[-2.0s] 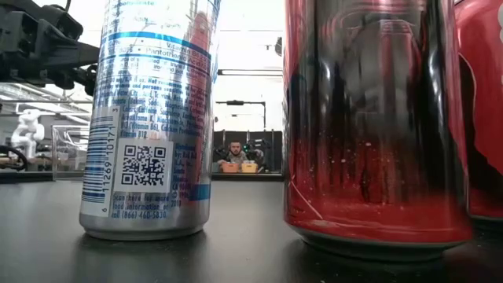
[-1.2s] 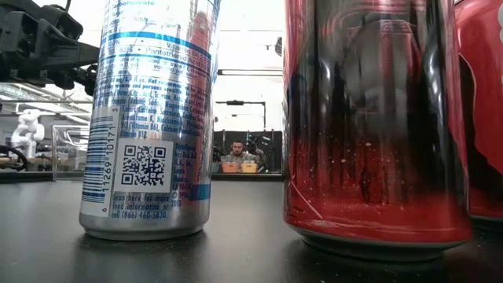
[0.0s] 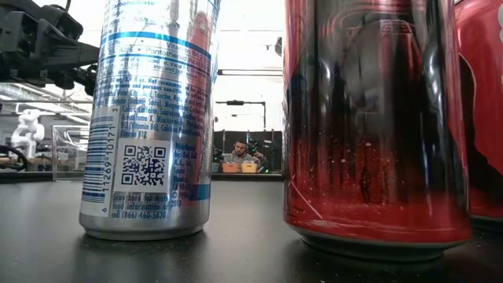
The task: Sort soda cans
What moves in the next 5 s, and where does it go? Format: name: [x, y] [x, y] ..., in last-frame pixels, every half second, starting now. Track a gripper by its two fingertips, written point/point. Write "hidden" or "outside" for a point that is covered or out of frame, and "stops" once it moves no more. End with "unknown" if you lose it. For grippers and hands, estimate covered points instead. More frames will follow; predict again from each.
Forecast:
left gripper: [126, 60]/[129, 85] [126, 60]/[129, 85] [126, 60]/[129, 85] [127, 61]/[129, 86] [132, 64]/[129, 95] [134, 60]/[122, 110] [140, 52]/[125, 106] [150, 34]/[134, 85] [154, 40]/[137, 84] [158, 46]/[139, 83] [160, 54]/[140, 85]

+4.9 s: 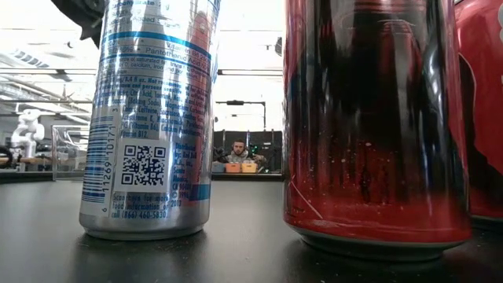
clear plastic bin: [94, 153] [94, 153] [94, 153] [94, 153] [94, 152] [90, 141] [91, 141] [84, 137] [82, 137] stops
left gripper: [161, 51]/[141, 83] [157, 66]/[135, 95] [152, 81]/[129, 107] [147, 98]/[127, 117] [140, 118]/[130, 126] [135, 106]/[128, 112] [149, 110]/[141, 114] [147, 107]/[139, 111] [147, 108]/[139, 112] [153, 108]/[134, 111] [161, 83]/[126, 86]

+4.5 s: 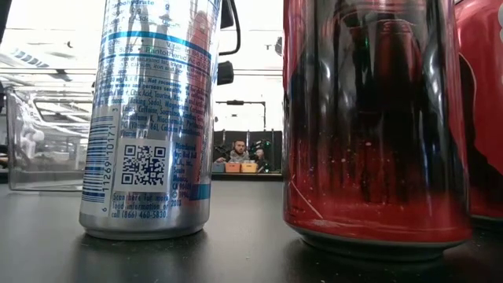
left gripper: [153, 108]/[134, 111] [161, 83]/[126, 86] [161, 67]/[130, 71] [160, 49]/[134, 53] outside outside [153, 28]/[134, 43] [150, 36]/[130, 51] stops

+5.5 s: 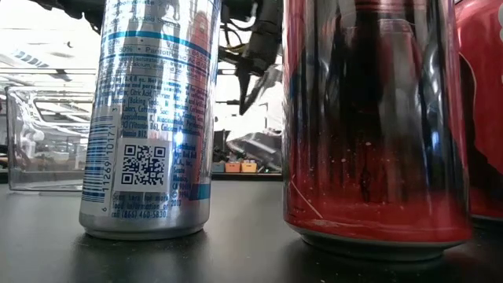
clear plastic bin: [289, 132] [274, 126] [265, 127] [262, 135] [260, 145] stops
left gripper: [151, 33]/[131, 49] [149, 47]/[130, 63] [146, 57]/[129, 73] [145, 60]/[128, 75] stops
right gripper: [240, 114]/[244, 113] [225, 126]/[229, 127] [218, 131]/[222, 132] [216, 120]/[221, 122] [224, 94]/[232, 98] [251, 61]/[259, 64] outside outside outside outside outside

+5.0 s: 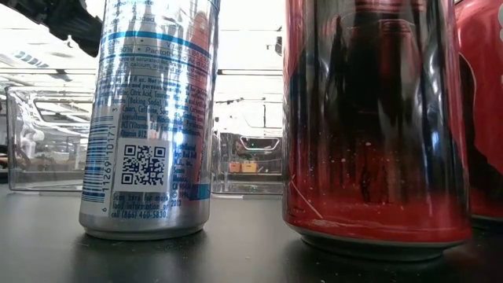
clear plastic bin: [260, 145] [252, 145] [243, 145] stops
left gripper: [143, 63]/[126, 79] [143, 63]/[126, 79] [143, 63]/[126, 79] [143, 63]/[126, 79] [143, 63]/[126, 79] [143, 60]/[125, 77] [142, 55]/[123, 73] [143, 47]/[123, 67] [147, 28]/[128, 47] [149, 16]/[132, 33] [149, 16]/[132, 33]
right gripper: outside outside [303, 130]/[313, 131] [304, 126]/[314, 128] [310, 104]/[321, 105] outside outside outside outside outside outside

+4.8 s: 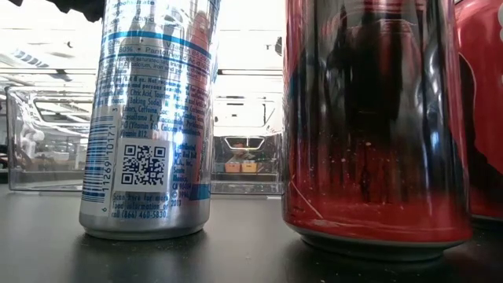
left gripper: [149, 16]/[132, 33] [149, 16]/[132, 33] [149, 16]/[132, 33] [145, 20]/[126, 38] [140, 25]/[118, 44] [136, 29]/[113, 48] [134, 31]/[112, 50] [133, 34]/[111, 52] [132, 38]/[111, 56] [132, 42]/[111, 60] [132, 44]/[112, 63]

